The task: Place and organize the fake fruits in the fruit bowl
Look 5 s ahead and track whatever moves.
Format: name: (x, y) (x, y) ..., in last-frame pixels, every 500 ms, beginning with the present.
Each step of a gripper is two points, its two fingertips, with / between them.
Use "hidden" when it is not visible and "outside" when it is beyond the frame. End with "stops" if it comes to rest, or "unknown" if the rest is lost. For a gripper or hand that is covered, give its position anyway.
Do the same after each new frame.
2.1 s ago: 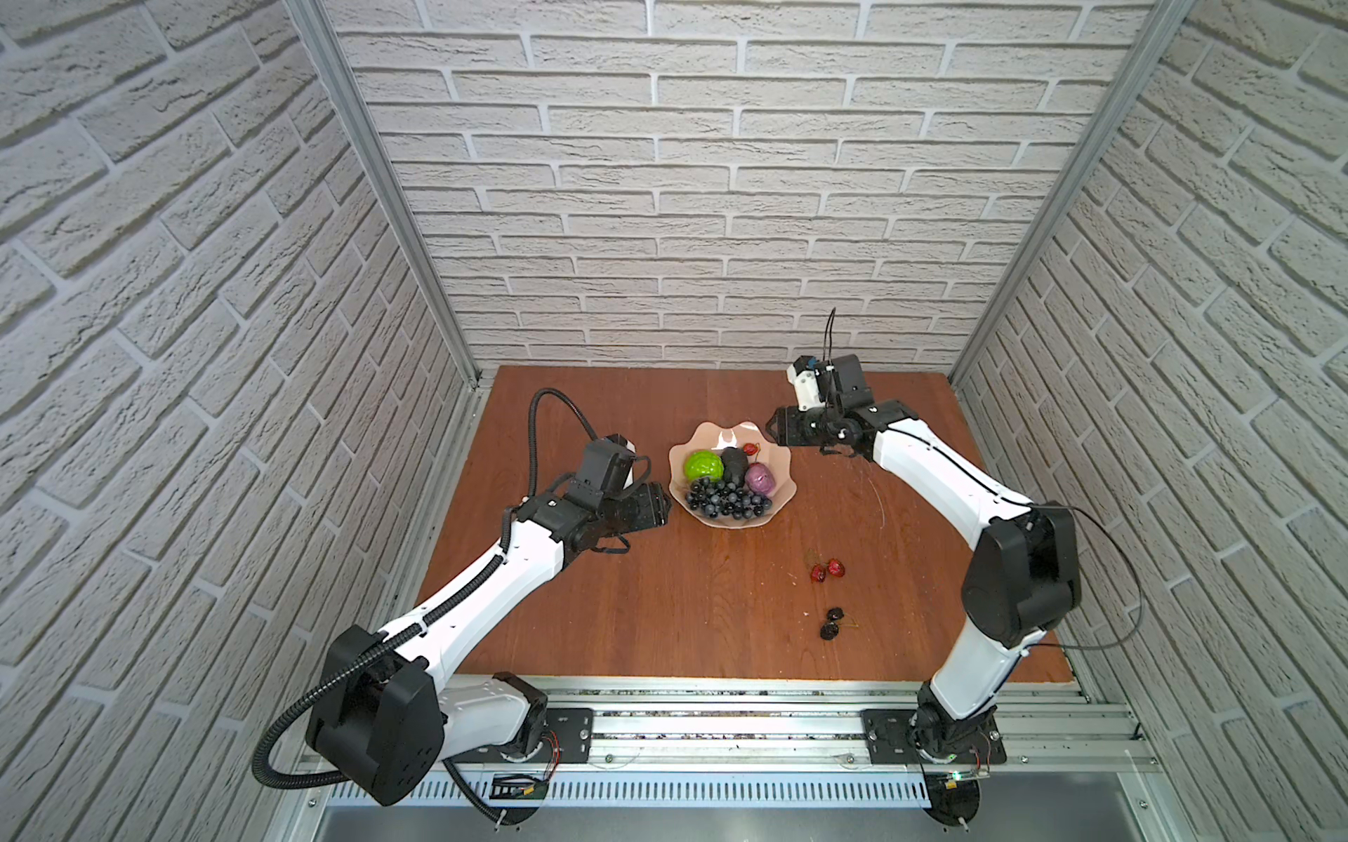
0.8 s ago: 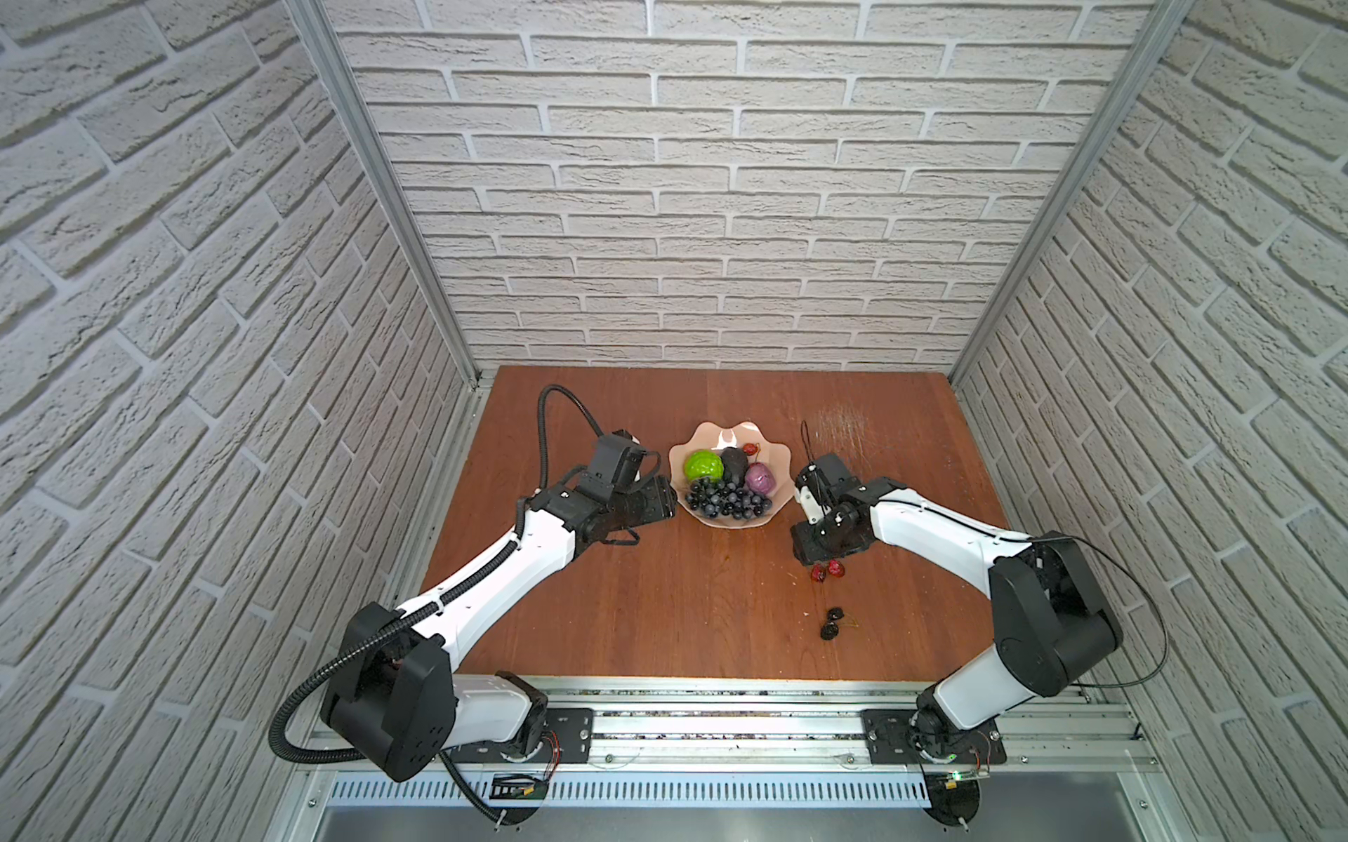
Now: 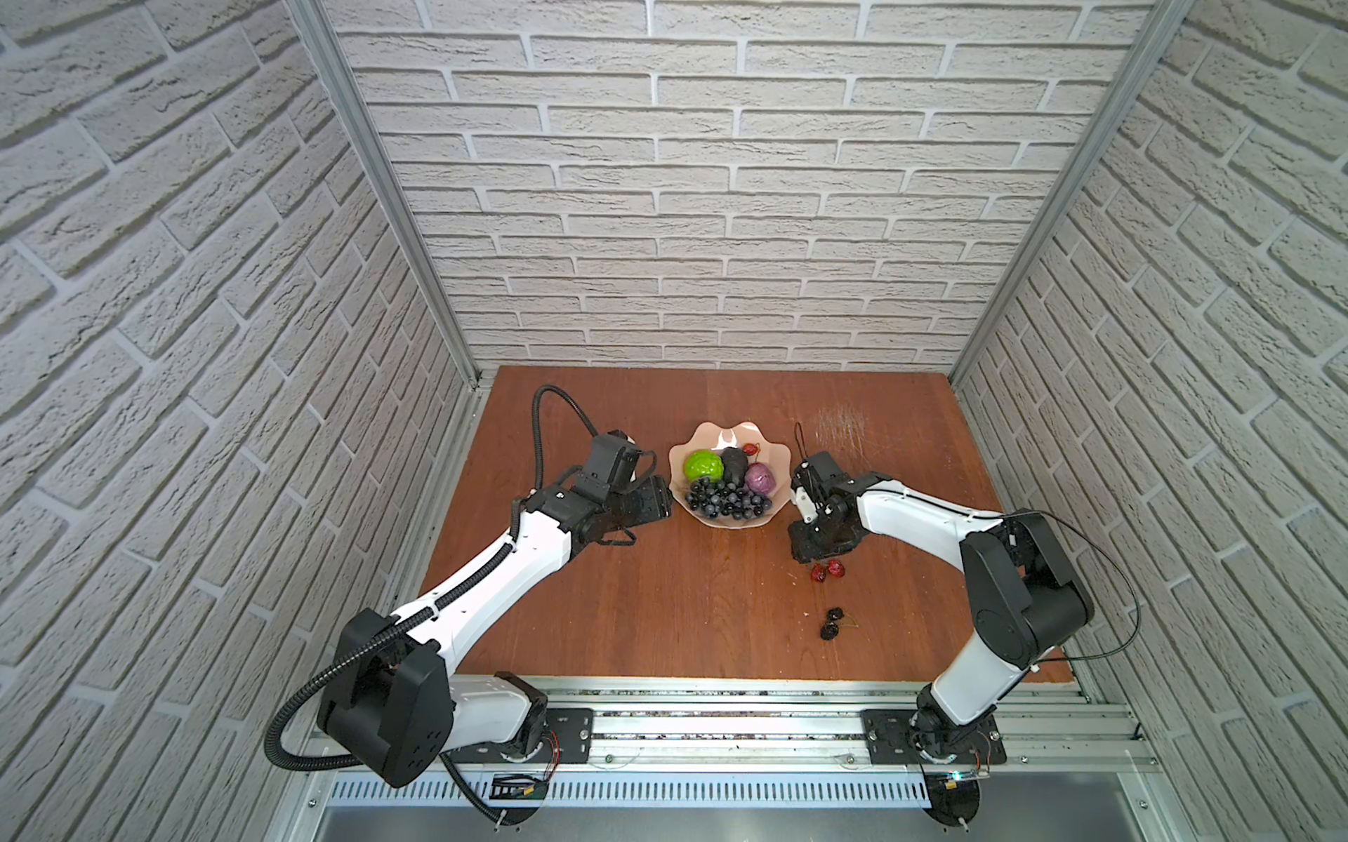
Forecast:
red cherry pair: (826, 570) (826, 570) (825, 570) (822, 568) (815, 540) (771, 470) (732, 447) (713, 439) (713, 444) stops
robot's left gripper: (637, 507)/(668, 495) (634, 506)/(665, 494) (630, 508)/(661, 496) (626, 508)/(658, 495) (625, 508)/(657, 495) (618, 506)/(650, 493) (609, 505)/(641, 492) stops
robot's right gripper: (795, 551)/(818, 546) (797, 556)/(819, 551) (799, 555)/(814, 551) (804, 557)/(805, 557) (803, 526)/(804, 526) (751, 441)/(752, 440) (722, 424)/(722, 424) (701, 415)/(701, 415) (700, 423)/(701, 423) (696, 428)/(706, 428) (711, 413)/(725, 411)

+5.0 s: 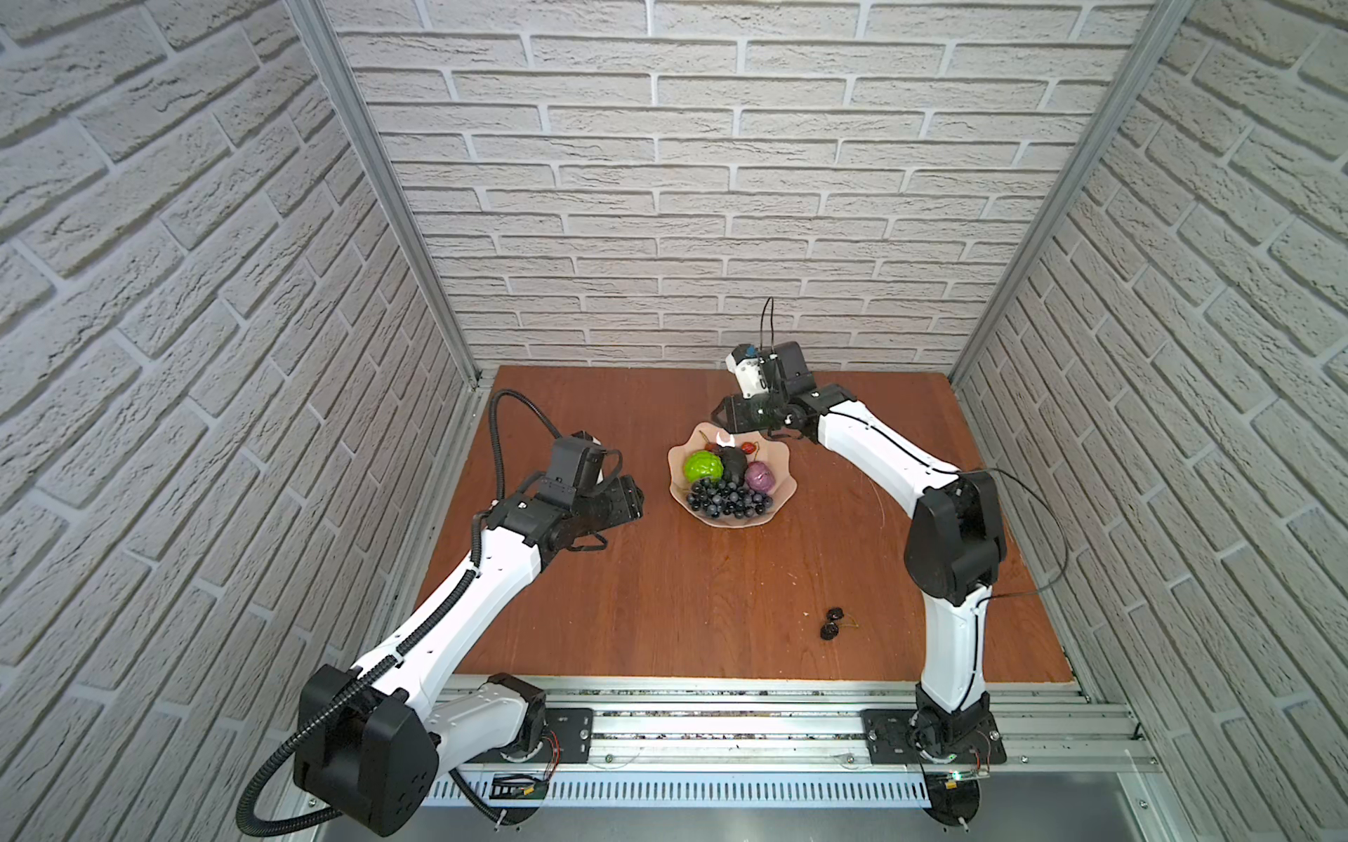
robot's left gripper: (608, 510)/(640, 496) (620, 507)/(651, 494) stops
robot's right gripper: (713, 413)/(727, 411) (778, 478)/(796, 476) (833, 575)/(862, 582) (850, 618)/(880, 637) (844, 624)/(866, 646) (841, 613)/(853, 626) (845, 617)/(845, 618) (843, 594)/(853, 603) (836, 601)/(851, 619) (830, 590)/(839, 602) (826, 588)/(831, 596)

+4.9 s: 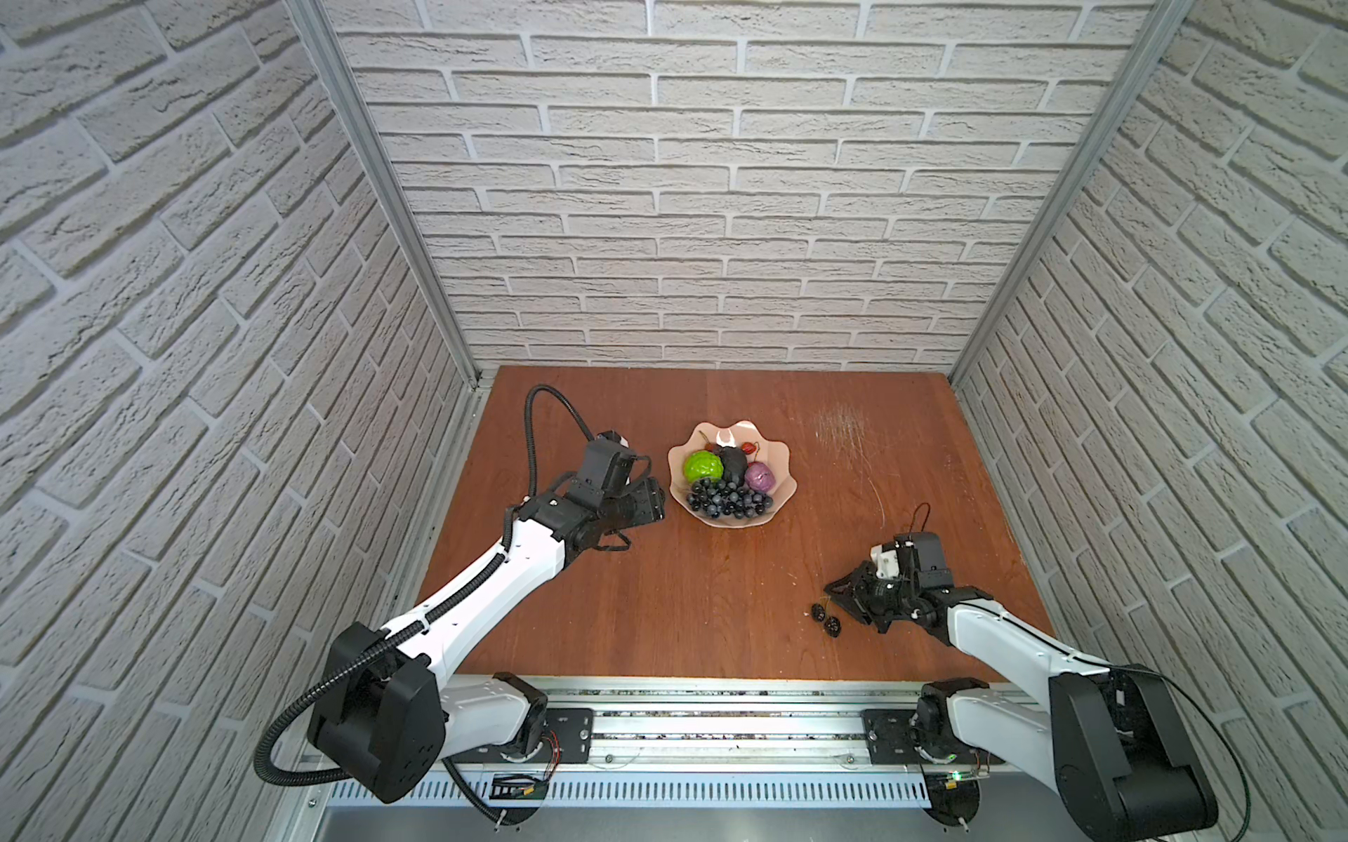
robot's right gripper: (826, 587)/(831, 595) (824, 593)/(831, 602) (816, 594)/(818, 595) (822, 592)/(823, 593) (822, 579)/(835, 589) (812, 589)/(832, 596) (803, 596)/(824, 601) (799, 598)/(814, 600) (803, 597)/(804, 598) (794, 571)/(800, 572) (788, 599)/(812, 595)

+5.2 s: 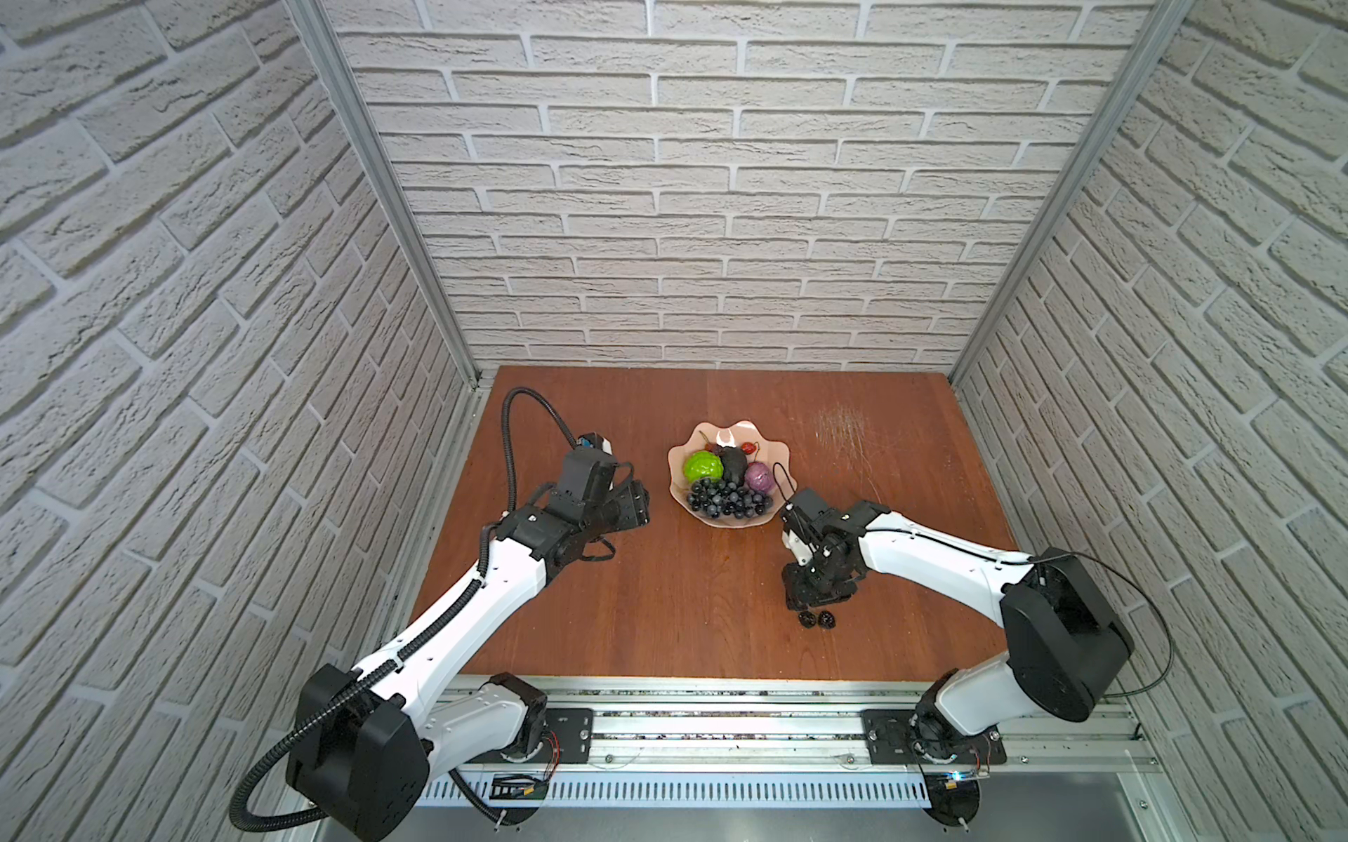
black cherry pair: (817, 617) (819, 620) (817, 618) (804, 579) (768, 493) (741, 445) stops
robot's left gripper: (609, 506)/(644, 495) (608, 506)/(643, 495) (608, 507)/(643, 495) (608, 507)/(643, 495) (605, 506)/(640, 494) (598, 506)/(634, 493) (595, 507)/(631, 494) (595, 508)/(631, 494) (593, 505)/(629, 492) (589, 509)/(628, 494) (544, 471)/(596, 452)
robot's right gripper: (789, 603)/(813, 598) (797, 615)/(814, 610) (802, 612)/(806, 611) (795, 578)/(800, 577) (751, 455)/(755, 454) (729, 420)/(733, 419) (726, 425)/(730, 425) (721, 425)/(725, 424) (714, 432)/(725, 430) (715, 423)/(728, 420) (760, 394)/(812, 379)

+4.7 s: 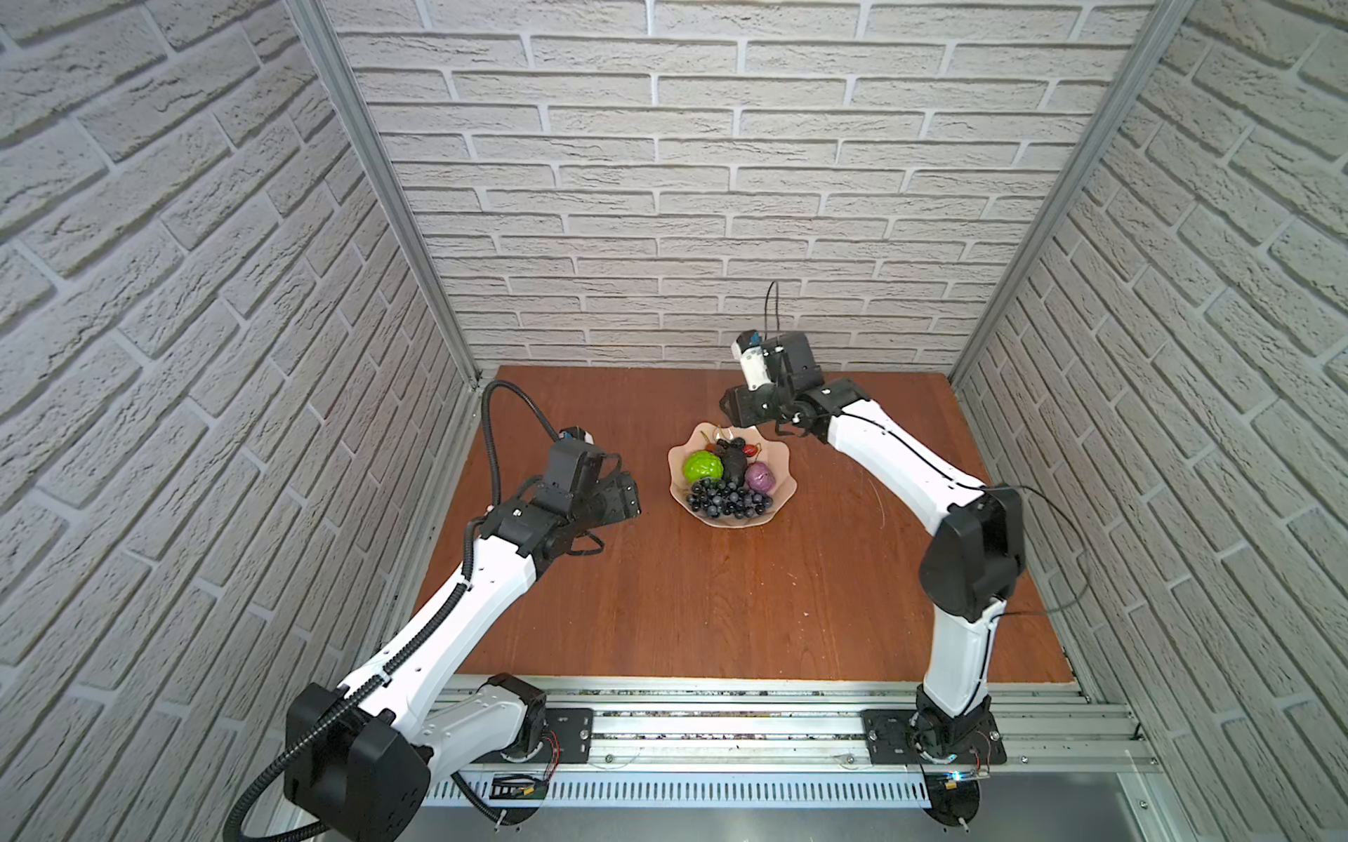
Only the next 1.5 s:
robot's left gripper: (586, 503)/(632, 486) (507, 487)/(559, 470) (497, 517)/(547, 505) (500, 504)/(549, 493)
robot's right gripper: (722, 399)/(746, 393) (801, 419)/(855, 402) (854, 495)/(906, 491) (850, 499)/(899, 500)

